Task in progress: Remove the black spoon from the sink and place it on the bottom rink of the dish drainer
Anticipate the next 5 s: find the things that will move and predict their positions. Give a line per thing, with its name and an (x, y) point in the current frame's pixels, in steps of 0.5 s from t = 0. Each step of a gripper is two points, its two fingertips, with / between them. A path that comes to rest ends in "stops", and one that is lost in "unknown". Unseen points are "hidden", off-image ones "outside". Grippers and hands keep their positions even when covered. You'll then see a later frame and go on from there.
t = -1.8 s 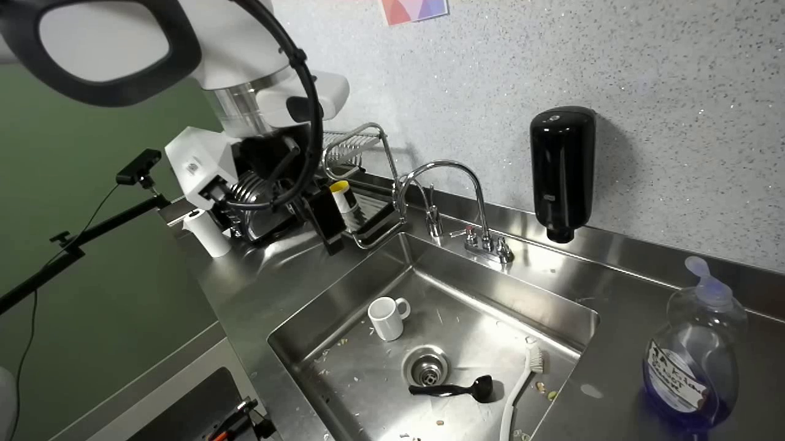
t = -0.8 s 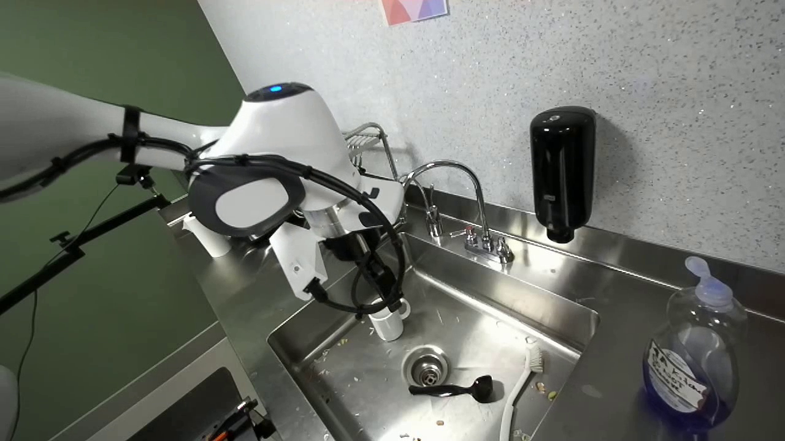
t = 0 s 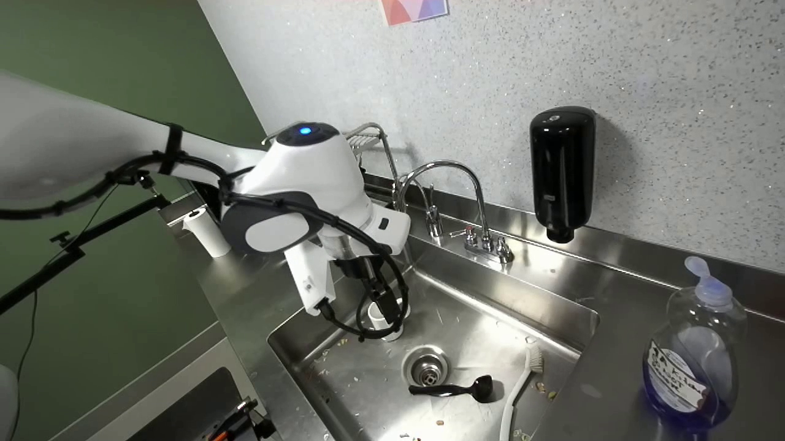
black spoon: (454, 390) (454, 390) (454, 390) (454, 390) (454, 390) (454, 390) (454, 390) (453, 387) (451, 385) (444, 385) (415, 382)
gripper: (394, 319)/(373, 287) (394, 343)/(382, 309) (398, 371)/(390, 336) (396, 378)/(390, 342) (403, 402)/(401, 365) (413, 416)/(413, 378) (418, 412)/(418, 378) (419, 406)/(420, 381) (422, 394)/(422, 385) (415, 397)/(415, 389) (382, 407)/(380, 398)

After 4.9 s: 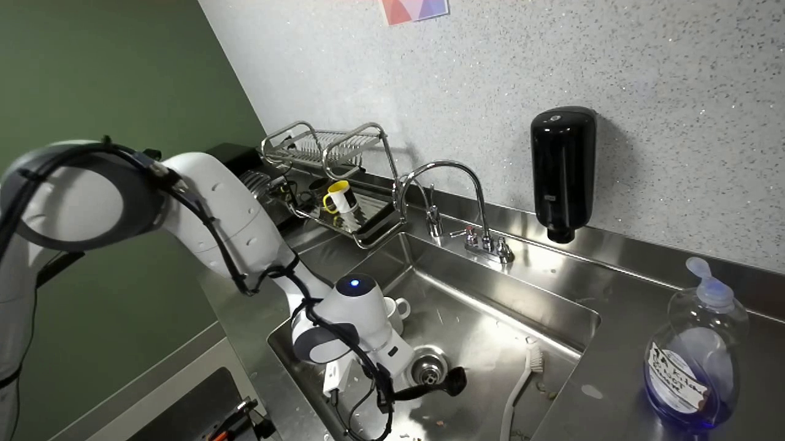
black spoon: (427, 388) (383, 363) (358, 345) (341, 324) (316, 279) (307, 254) (309, 254) (316, 241) (326, 229) (338, 221) (335, 217)
gripper: (392, 406)/(392, 397) (349, 394)/(346, 386) (331, 382)/(326, 375) (318, 361)/(313, 355) (292, 303)/(286, 300) (295, 282)/(288, 279) (294, 278)/(287, 276) (293, 256)/(287, 254) (313, 248)/(307, 247) (328, 240)/(323, 239) (325, 235)/(320, 234)

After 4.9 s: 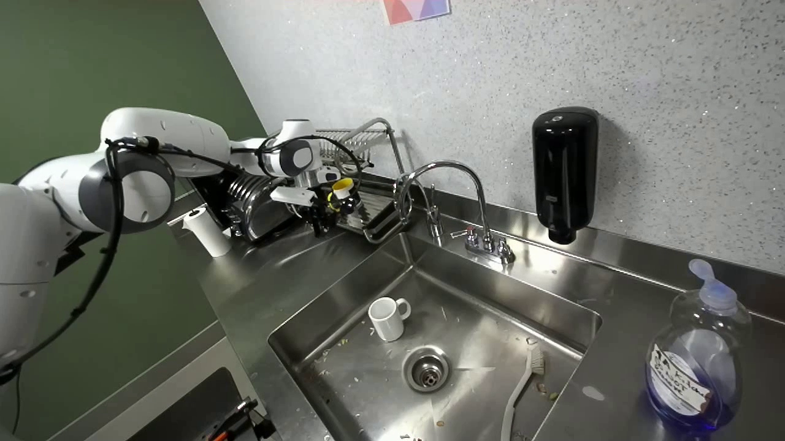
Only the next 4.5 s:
black spoon: (334, 218) (341, 212) (347, 216) (352, 215) (356, 214) stops
gripper: (325, 236)/(320, 235) (334, 233)/(329, 233) (342, 237)/(336, 236) (345, 232)/(339, 232) (352, 228)/(347, 228) (357, 235)/(352, 235) (358, 233)/(345, 232) (346, 223)/(327, 222) (330, 223)/(310, 221) (317, 239)/(299, 235)

